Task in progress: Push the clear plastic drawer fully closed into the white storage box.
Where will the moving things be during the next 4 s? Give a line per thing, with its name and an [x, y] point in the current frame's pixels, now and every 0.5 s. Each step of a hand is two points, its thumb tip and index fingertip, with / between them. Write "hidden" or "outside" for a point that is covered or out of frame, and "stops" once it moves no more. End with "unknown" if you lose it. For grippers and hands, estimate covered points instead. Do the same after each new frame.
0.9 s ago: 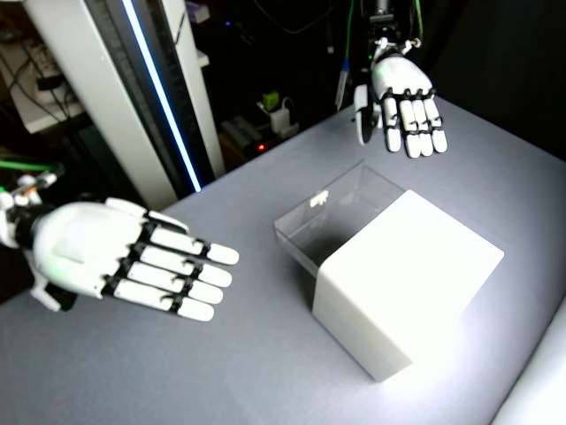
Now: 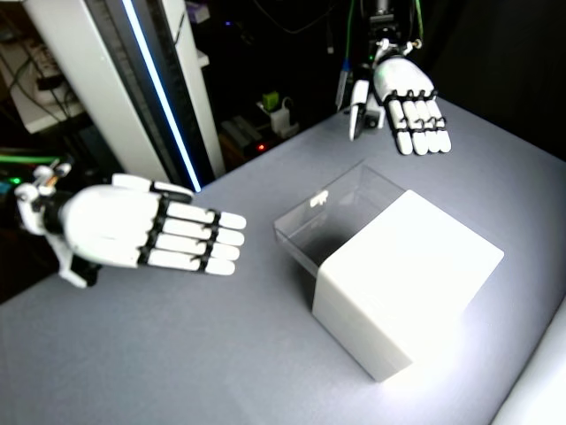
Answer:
clear plastic drawer: [343, 223] [343, 223] [343, 223] [346, 226] [363, 238] [379, 251] [391, 261] stops
left robot hand: [193, 196]/[244, 222] [219, 176]/[274, 189] [248, 170]/[304, 176] [264, 173]/[322, 173] [271, 183]/[334, 186] [278, 194]/[345, 200] [281, 198]/[352, 205] [265, 182]/[331, 186] [212, 185]/[270, 197]
right robot hand: [352, 139]/[407, 153] [361, 142]/[412, 153] [370, 142]/[417, 151] [351, 135]/[419, 150] [361, 138]/[419, 149] [370, 140]/[420, 149] [378, 142]/[421, 148] [379, 141]/[423, 145] [377, 135]/[424, 138]

